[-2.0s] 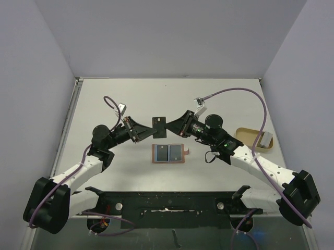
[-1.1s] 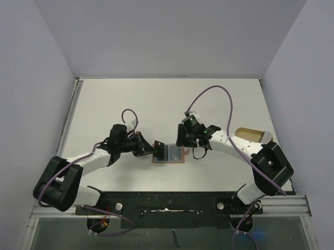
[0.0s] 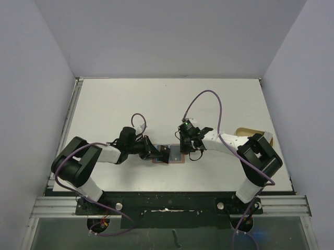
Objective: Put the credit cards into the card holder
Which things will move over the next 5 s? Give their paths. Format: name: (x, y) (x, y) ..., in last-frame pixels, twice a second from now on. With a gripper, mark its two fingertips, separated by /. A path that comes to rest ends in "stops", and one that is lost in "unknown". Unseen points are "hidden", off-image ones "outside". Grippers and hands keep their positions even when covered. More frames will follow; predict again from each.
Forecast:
robot's left gripper: (163, 155)/(163, 155) (164, 155)/(164, 155) (166, 154)/(166, 154) (166, 153)/(166, 153) (166, 154)/(167, 153) (164, 152)/(167, 151) (164, 152)/(167, 150) (167, 152)/(170, 151) (161, 150)/(166, 148) (164, 151)/(168, 150) (168, 153)/(173, 151)
robot's right gripper: (182, 151)/(184, 151) (182, 150)/(183, 150) (182, 151)/(184, 151) (182, 152)/(184, 152) (183, 152)/(184, 153) (184, 154)/(185, 154) (185, 155)/(186, 155) stops

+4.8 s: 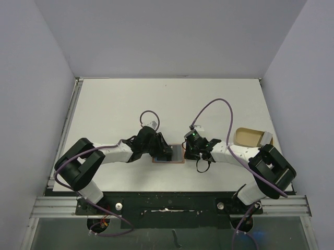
black credit card with chip: (167, 153) (171, 153) (175, 153) (176, 153) (176, 153) (176, 153) (176, 153) (176, 153) (176, 153) (176, 153) hidden
robot's left gripper: (168, 153)/(172, 151) (171, 152)/(175, 151) (174, 151)/(178, 150) (157, 146)/(161, 143) (154, 149)/(157, 146) (156, 151)/(159, 148) (157, 151)/(160, 148) (158, 151)/(161, 148) (162, 151)/(165, 148) (167, 148)/(170, 146) (171, 147)/(175, 145)
robot's right gripper: (185, 156)/(185, 156) (185, 157)/(185, 157) (185, 157)/(186, 157) (182, 150)/(184, 150) (168, 148)/(169, 148) (167, 152)/(168, 152) (167, 152)/(168, 152) (167, 152)/(168, 152) (168, 152)/(169, 152) (177, 149)/(179, 149) (198, 136)/(201, 136)

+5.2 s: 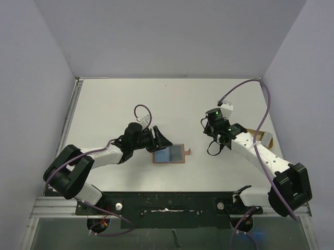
black credit card: hidden hidden hidden hidden hidden hidden hidden hidden (260, 140) (256, 137) (236, 131)
robot's left gripper: (167, 146)/(172, 144) (153, 148)/(162, 147) (150, 148)/(159, 147) (149, 148)/(158, 146) (149, 149)/(158, 147) (149, 149)/(158, 147) (149, 149)/(158, 147) (149, 149)/(158, 147) (149, 149)/(158, 147) (149, 149)/(158, 147) (151, 149)/(154, 148)
robot's right gripper: (208, 129)/(212, 130) (245, 127)/(253, 130) (257, 135)/(266, 138) (259, 136)/(269, 139) (262, 137)/(269, 139) (263, 137)/(268, 139) (264, 137)/(267, 138) (264, 137)/(267, 138) (264, 136)/(264, 136) (259, 132)/(259, 132) (241, 121)/(241, 121)

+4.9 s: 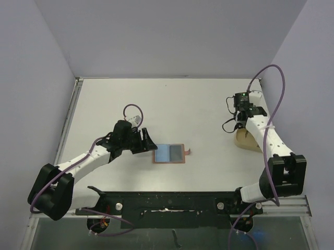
black credit card: (247, 132) (210, 130) (180, 139) (173, 147) (172, 150) stops
robot's left gripper: (149, 149)/(157, 147) (153, 150)/(153, 150) (155, 155)/(155, 155) (156, 155)/(156, 155) (154, 156)/(154, 156) stops
robot's right gripper: (249, 125)/(249, 125) (212, 125)/(212, 125) (182, 135)/(182, 135) (175, 143)/(175, 143) (174, 146)/(174, 146) stops

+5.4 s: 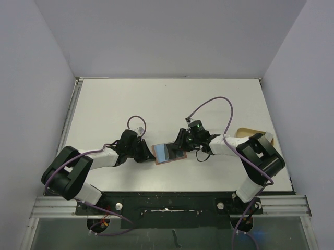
black credit card: (172, 151) (171, 151) (167, 152) (164, 153) stops
robot's left gripper: (155, 159)/(155, 159) (155, 159)/(155, 159) (156, 159)/(156, 159) (155, 159)/(155, 159) (155, 159)/(155, 159) (151, 154)/(154, 153) (146, 145)/(155, 144) (145, 148)/(155, 148) stops
robot's right gripper: (172, 148)/(174, 148) (171, 146)/(175, 147) (166, 147)/(170, 147) (164, 148)/(168, 148) (162, 147)/(166, 147) (173, 140)/(178, 141) (218, 124)/(223, 126) (252, 130)/(258, 133) (262, 137)/(269, 139) stops

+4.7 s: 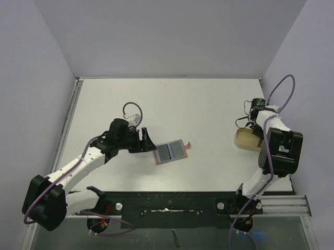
black credit card: hidden hidden (261, 140) (243, 131) (209, 127) (183, 129) (172, 132) (168, 135) (165, 141) (164, 150) (164, 154)
robot's left gripper: (147, 149)/(156, 148) (147, 150)/(156, 149) (146, 152)/(155, 151) (146, 151)/(154, 150) (153, 140)/(158, 137) (160, 133)/(162, 131) (163, 132)/(163, 130) (162, 133)/(162, 133) (161, 138)/(161, 138) (162, 148)/(162, 148) (161, 151)/(161, 151)
robot's right gripper: (264, 139)/(269, 141) (265, 138)/(267, 139) (265, 136)/(265, 136) (244, 126)/(244, 126) (211, 123)/(211, 123) (185, 128)/(185, 128) (176, 129)/(176, 129) (172, 132)/(172, 132) (177, 135)/(182, 136) (186, 138)/(194, 138) (187, 144)/(193, 144)

